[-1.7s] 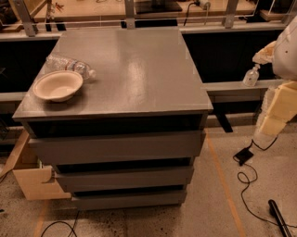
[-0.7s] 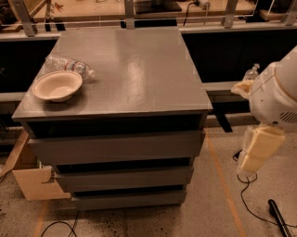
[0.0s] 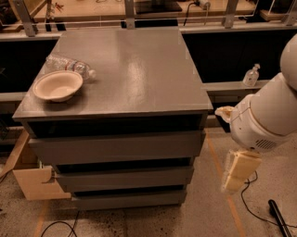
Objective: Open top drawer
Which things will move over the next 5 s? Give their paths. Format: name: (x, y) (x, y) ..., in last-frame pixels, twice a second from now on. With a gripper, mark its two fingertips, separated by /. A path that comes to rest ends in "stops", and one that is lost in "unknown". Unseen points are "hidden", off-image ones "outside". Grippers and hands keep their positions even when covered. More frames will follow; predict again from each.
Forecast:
gripper with yellow padded fingers: (216, 112)/(228, 192) (203, 117)/(215, 192) (191, 123)/(202, 192) (181, 126)/(191, 192) (176, 126)/(185, 190) (169, 126)/(178, 188) (161, 126)/(167, 186) (154, 126)/(157, 183) (148, 125)/(151, 179) (144, 125)/(146, 172) (142, 132)/(143, 162)

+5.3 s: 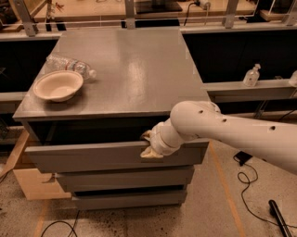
gray top drawer: (117, 147) (117, 150) (117, 152) (117, 152) (117, 153) (117, 153) (117, 153) (117, 153) (117, 153) (117, 158) (116, 172)
gripper with yellow padded fingers: (141, 137)/(142, 156) (142, 143)/(143, 162) (145, 147)/(146, 164) (146, 148)/(147, 165) (146, 149)/(147, 165) (148, 145)/(150, 170) (152, 134)/(157, 181) (156, 130)/(160, 185) (158, 138)/(160, 181) (162, 157)/(162, 182) (169, 182)/(168, 200)

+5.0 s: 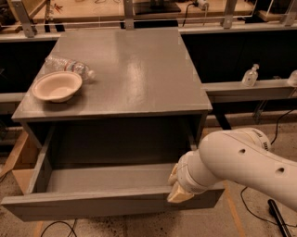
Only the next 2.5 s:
gripper with yellow padded fingers: (169, 182)/(168, 200) (169, 179)/(168, 197) (171, 184)/(170, 201) (172, 176)/(172, 210) (173, 167)/(173, 219) (173, 162)/(174, 225)

